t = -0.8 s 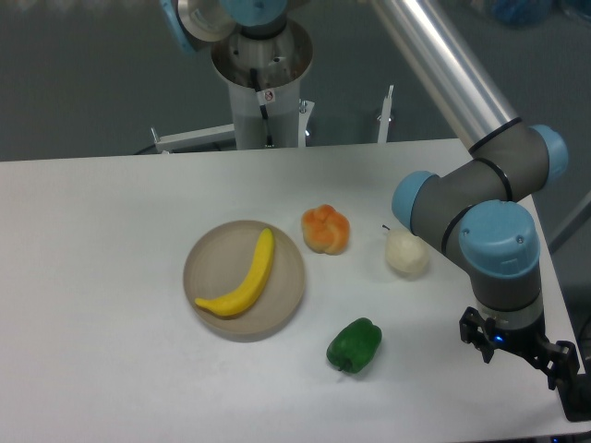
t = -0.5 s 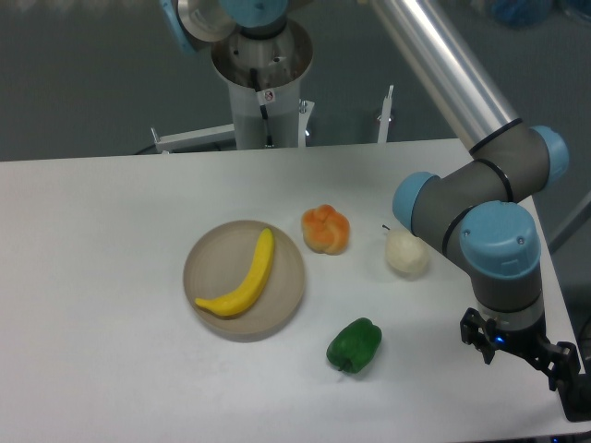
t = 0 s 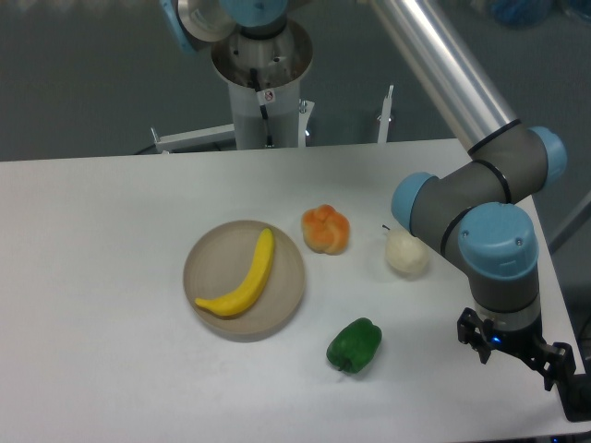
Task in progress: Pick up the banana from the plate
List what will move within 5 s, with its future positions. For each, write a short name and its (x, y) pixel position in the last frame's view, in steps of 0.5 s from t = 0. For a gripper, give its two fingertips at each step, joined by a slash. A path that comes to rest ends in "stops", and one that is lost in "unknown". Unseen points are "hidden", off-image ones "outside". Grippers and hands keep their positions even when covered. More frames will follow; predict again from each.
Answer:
yellow banana: (246, 281) (246, 281) (246, 281) (246, 281) (246, 281) (246, 281) (246, 281) (245, 281) (244, 280) (244, 281) (278, 286)
gripper: (549, 385)/(488, 359) (545, 384)/(485, 358) (502, 356)/(445, 331) (420, 316)/(367, 293) (340, 299)/(290, 279) (289, 288)/(244, 269) (282, 282)/(240, 263) (279, 286)/(237, 267) (262, 284)/(245, 275) (262, 285)/(246, 277) (285, 294)/(268, 285)

